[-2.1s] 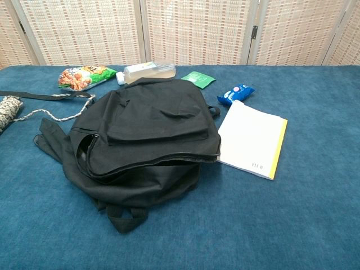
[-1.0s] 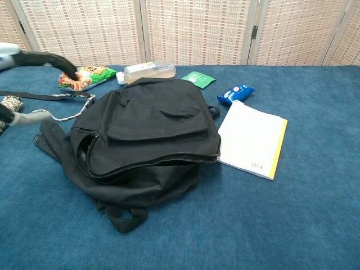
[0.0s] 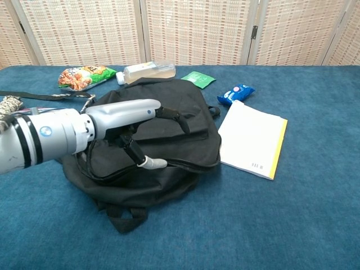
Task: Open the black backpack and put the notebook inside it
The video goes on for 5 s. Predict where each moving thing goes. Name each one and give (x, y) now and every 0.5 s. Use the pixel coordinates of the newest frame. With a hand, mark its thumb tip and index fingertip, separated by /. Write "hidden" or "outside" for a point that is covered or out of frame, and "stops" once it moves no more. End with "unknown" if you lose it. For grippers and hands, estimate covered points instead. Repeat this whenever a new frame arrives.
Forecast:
left robot hand: (165, 164)/(188, 133) (166, 167)/(190, 136) (164, 169)/(187, 152) (164, 170)/(185, 151) (165, 172)/(181, 155) (168, 168)/(177, 153) (157, 133)/(152, 127) (129, 94)/(122, 88) (122, 78)/(116, 74) (119, 84)/(113, 79) (119, 87)/(113, 83)
right robot hand: outside outside outside outside outside outside outside outside (344, 140)/(313, 84) (286, 158)/(255, 115) (277, 170)/(245, 131)

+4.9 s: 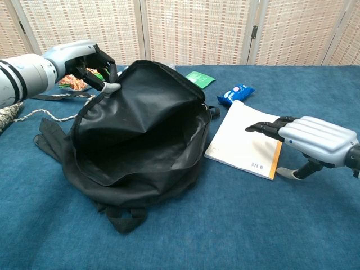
white and yellow notebook: (249, 140) (247, 138) (245, 137) (238, 128) (228, 115) (220, 108) (220, 108) (234, 102) (232, 68) (152, 52) (108, 86)
blue cookie packet: (236, 94) (236, 94) (236, 94) (235, 94) (232, 90) (230, 87) stops
left robot hand: (119, 86)/(113, 82) (119, 90)/(112, 86) (118, 91)/(111, 87) (118, 92)/(111, 87) (118, 90)/(111, 86) (117, 88)/(110, 84) (115, 86)/(108, 82) (114, 82)/(107, 78) (117, 80)/(110, 75) (119, 78)/(112, 74) (117, 76)/(110, 71)
right robot hand: (277, 170)/(246, 130) (273, 171)/(242, 133) (268, 169)/(236, 130) (257, 157)/(235, 132) (243, 137)/(230, 124) (232, 125)/(224, 120) (231, 120)/(226, 114) (246, 95)/(241, 86) (258, 35)/(256, 28) (184, 10)/(187, 2) (125, 53)/(126, 41)

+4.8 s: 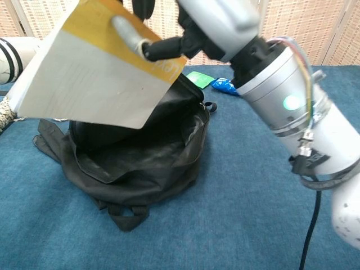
black backpack: (134, 134) (134, 134) (133, 132) (134, 131) (135, 129) (137, 127) (136, 126) (135, 127) (137, 131) (138, 133) (138, 133)
white and yellow notebook: (96, 64) (122, 110) (147, 147) (152, 138) (154, 131) (156, 125) (155, 118) (155, 119) (157, 122) stops
left robot hand: (118, 77)/(111, 72) (116, 74)/(109, 69) (113, 70)/(106, 65) (112, 67)/(105, 61) (110, 65)/(102, 59) (107, 63)/(99, 57) (102, 61)/(94, 55) (99, 69)/(92, 61) (105, 82)/(106, 61) (97, 84)/(110, 42) (69, 73)/(76, 39)
right robot hand: (115, 19)/(120, 5) (136, 92)/(133, 83) (155, 150)/(146, 146) (157, 145)/(148, 142) (155, 143)/(145, 138) (153, 141)/(139, 132) (152, 141)/(121, 116) (163, 143)/(120, 99) (208, 124)/(167, 64) (275, 102)/(241, 32) (320, 102)/(292, 34)

